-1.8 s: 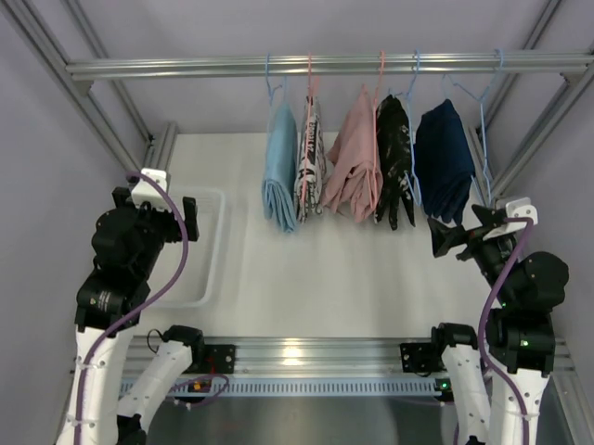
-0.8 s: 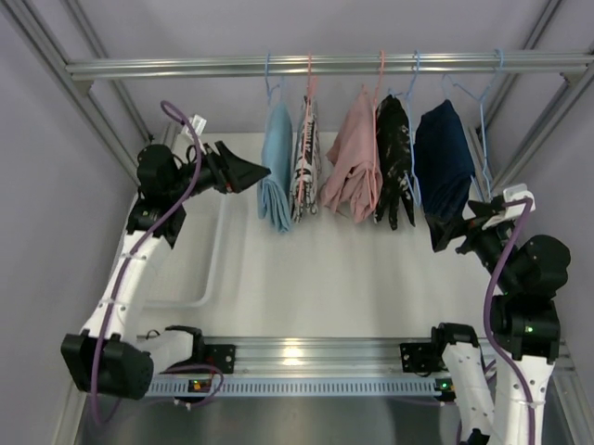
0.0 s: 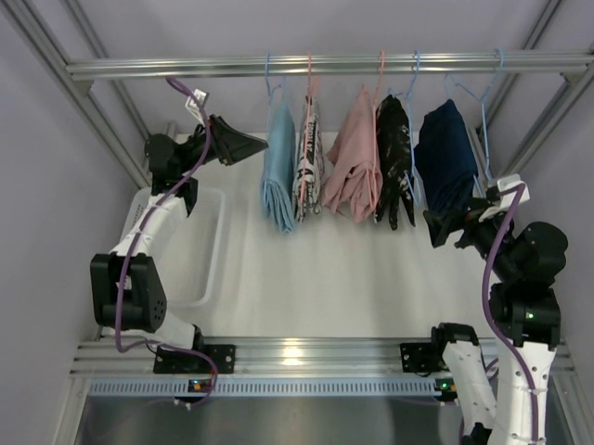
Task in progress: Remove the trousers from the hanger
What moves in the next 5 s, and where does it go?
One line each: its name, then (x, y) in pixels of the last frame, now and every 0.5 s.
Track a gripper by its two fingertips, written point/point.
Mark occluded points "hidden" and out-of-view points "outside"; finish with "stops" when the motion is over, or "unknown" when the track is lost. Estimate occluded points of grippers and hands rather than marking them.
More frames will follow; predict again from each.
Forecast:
light blue trousers: (278, 171) (278, 171) (276, 178) (270, 170) (263, 178) (257, 197) (243, 202) (251, 202) (257, 204) (263, 204) (272, 189)
blue hanger: (274, 132) (273, 133) (273, 134) (262, 129) (252, 141) (243, 164) (231, 169) (237, 170) (241, 171) (246, 170) (260, 154)
robot's left gripper: (268, 142)/(268, 143) (282, 144)/(281, 144) (281, 136)/(281, 136) (276, 137)/(276, 137) (266, 166)/(266, 166) (257, 184)/(257, 184) (250, 188)/(250, 188) (251, 190)/(251, 190) (247, 187)/(253, 192) (183, 175)/(216, 194) (190, 215)/(225, 238)
robot's right gripper: (426, 209)/(465, 197) (426, 209)/(465, 197) (424, 211)/(462, 197) (420, 204)/(457, 190) (409, 170)/(433, 156) (315, 160)/(321, 150) (244, 171)/(250, 168) (219, 165)/(224, 165) (214, 166)/(214, 166) (221, 165)/(221, 165) (239, 146)/(239, 146)

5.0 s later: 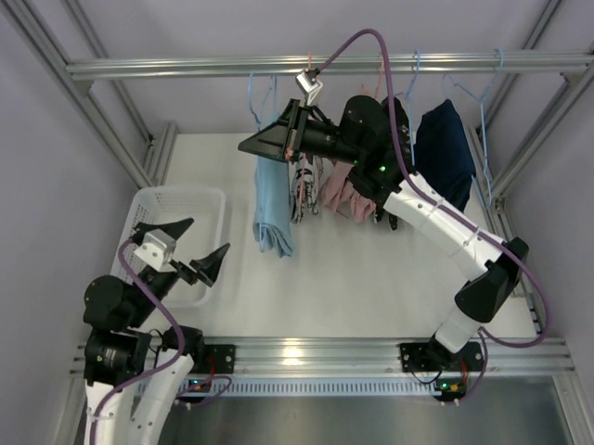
light blue trousers: (273, 188) (272, 190) (274, 191) (272, 189) (272, 188) (275, 186) (268, 187) (250, 180) (201, 168) (145, 194) (134, 231)
blue hanger: (261, 153) (261, 152) (260, 152) (258, 151) (258, 149) (259, 147) (262, 151) (270, 161) (266, 165) (260, 166) (260, 166)
robot's left gripper: (194, 218)/(228, 241) (226, 217)/(252, 241) (231, 209)/(256, 233) (239, 209)/(263, 233) (237, 197)/(263, 215) (244, 193)/(268, 210) (251, 187)/(252, 188) (233, 168)/(234, 168) (151, 111)/(154, 111) (75, 143)/(78, 143) (111, 188)/(113, 188)
robot's right gripper: (239, 146)/(239, 146) (239, 145)/(240, 145) (237, 142)/(237, 142) (235, 140)/(235, 140) (234, 136)/(235, 137) (235, 134)/(235, 135) (239, 134)/(240, 134) (253, 164)/(254, 164) (259, 177)/(259, 177) stops

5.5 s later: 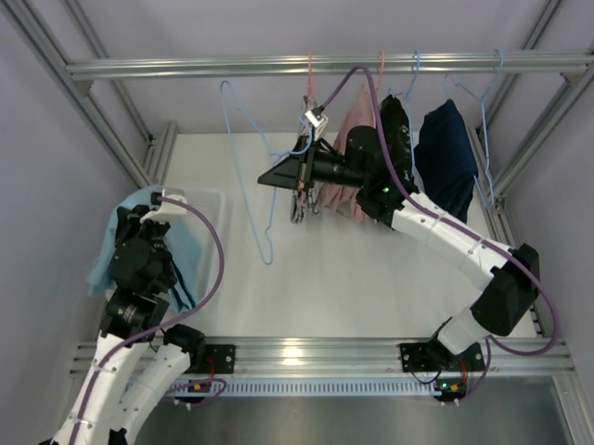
light blue trousers: (147, 250) (168, 252) (176, 253) stops
blue hanger: (260, 166) (260, 167) (260, 166) (260, 167) (250, 178) (245, 183) (248, 184) (247, 184) (236, 182) (234, 151) (249, 120)
robot's left gripper: (123, 207)/(125, 207) (141, 223)/(142, 223) (167, 215)/(185, 217) (167, 180)/(195, 192) (187, 205)/(213, 223) (188, 196)/(208, 208) (236, 206)/(256, 223) (243, 206)/(246, 209) (231, 211)/(231, 211) (238, 176)/(238, 176) (252, 139)/(252, 139)
robot's right gripper: (259, 180)/(259, 180) (258, 180)/(259, 180) (259, 180)/(259, 180) (258, 177)/(258, 177) (239, 182)/(239, 183) (236, 189)/(236, 189) (240, 184)/(241, 185) (239, 184)/(240, 184) (230, 183)/(258, 196) (260, 181)/(285, 178) (277, 172)/(301, 162)

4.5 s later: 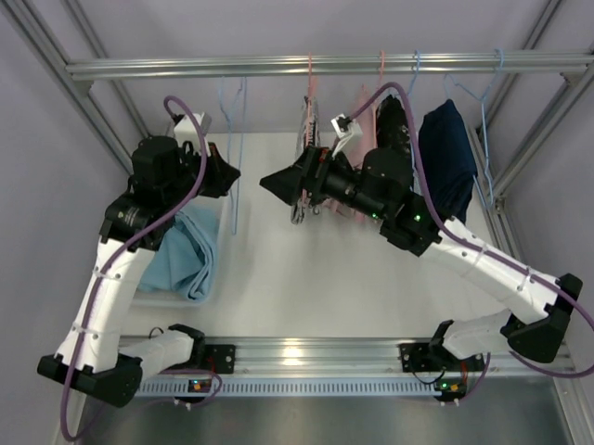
blue hanger: (235, 148) (250, 118) (257, 119) (263, 129) stops
black and white newsprint trousers: (306, 162) (309, 162) (307, 162) (308, 162) (308, 162) (308, 162) (307, 164) (308, 168) (307, 163) (312, 164) (320, 172)
pink hanger: (308, 130) (308, 130) (308, 130) (308, 130) (308, 130) (308, 130) (306, 131) (306, 131) (311, 127) (318, 125) (326, 128)
robot's left gripper: (239, 173)/(239, 173) (253, 139)/(253, 139) (256, 140)/(263, 140) (218, 136)/(253, 143) (225, 164)/(255, 180) (228, 166)/(258, 183) (229, 165)/(258, 182) (230, 169)/(259, 184) (231, 167)/(260, 182) (239, 169)/(266, 188) (276, 194)/(298, 228)
robot's right gripper: (262, 180)/(286, 176) (278, 171)/(301, 162) (285, 167)/(309, 157) (314, 160)/(338, 151) (308, 156)/(321, 153) (294, 144)/(303, 145) (293, 138)/(294, 138) (294, 138)/(294, 138) (296, 133)/(296, 133) (301, 132)/(302, 132) (312, 134)/(313, 134)

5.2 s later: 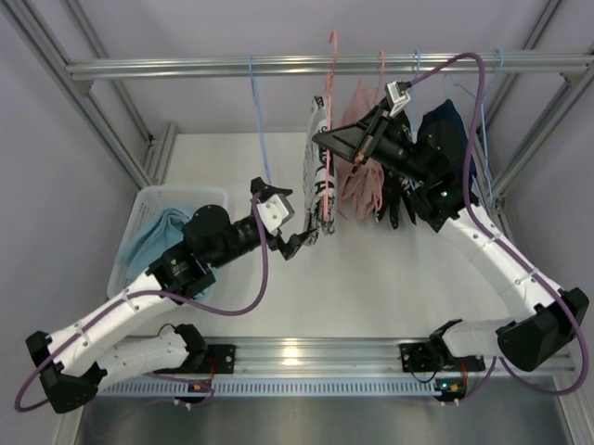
black and white newsprint trousers: (319, 172) (327, 173) (327, 173) (323, 172) (322, 171) (323, 169) (316, 158) (285, 137) (190, 153) (95, 220) (93, 258)
pink hanger: (329, 129) (332, 131) (333, 130) (334, 130) (334, 130) (338, 134) (345, 143) (341, 148) (335, 152) (330, 152) (326, 153)
robot's left gripper: (293, 192)/(316, 228) (298, 179)/(326, 206) (304, 175)/(333, 202) (307, 177)/(325, 191) (304, 177)/(320, 191) (317, 179)/(319, 181) (308, 141)/(310, 142) (274, 82)/(276, 83) (104, 51)/(107, 52) (43, 173)/(45, 173) (61, 225)/(63, 225)
robot's right gripper: (315, 135)/(315, 136) (319, 137)/(319, 137) (319, 137)/(319, 137) (320, 136)/(320, 137) (320, 136)/(320, 137) (321, 138)/(321, 138) (330, 156)/(330, 156) (328, 165)/(328, 165) (323, 171)/(324, 171) (320, 170)/(320, 170) (318, 171)/(318, 171)

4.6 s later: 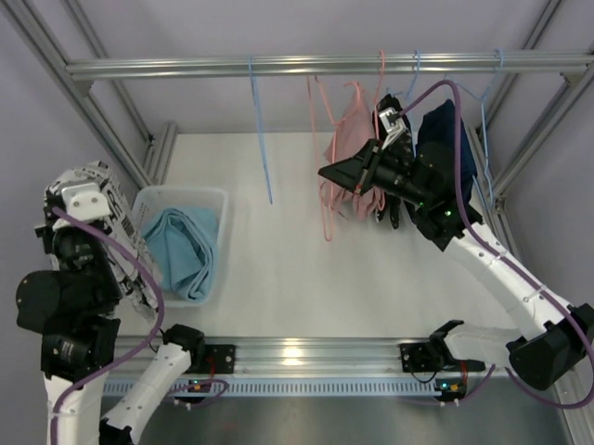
black and white newsprint trousers: (102, 236) (90, 266) (131, 266) (178, 251) stops
pink hanger: (329, 152) (324, 153) (321, 153) (320, 154) (320, 153) (315, 146) (297, 127) (289, 124) (286, 120) (282, 123) (280, 128)
robot's left gripper: (52, 188)/(54, 188) (53, 232)/(55, 232) (92, 217)/(94, 216) (175, 200)/(181, 199) (176, 191)/(208, 191) (166, 181)/(202, 186) (168, 182)/(203, 186) (166, 184)/(202, 187) (166, 187)/(202, 189) stops
robot's right gripper: (320, 170)/(320, 170) (318, 171)/(318, 171) (314, 173)/(315, 173) (314, 173)/(315, 173) (320, 171)/(320, 171) (300, 165)/(301, 165) (282, 140)/(283, 140) (277, 135)/(278, 135) (277, 132)/(278, 132) (274, 129)/(276, 129) (265, 132)/(286, 134)

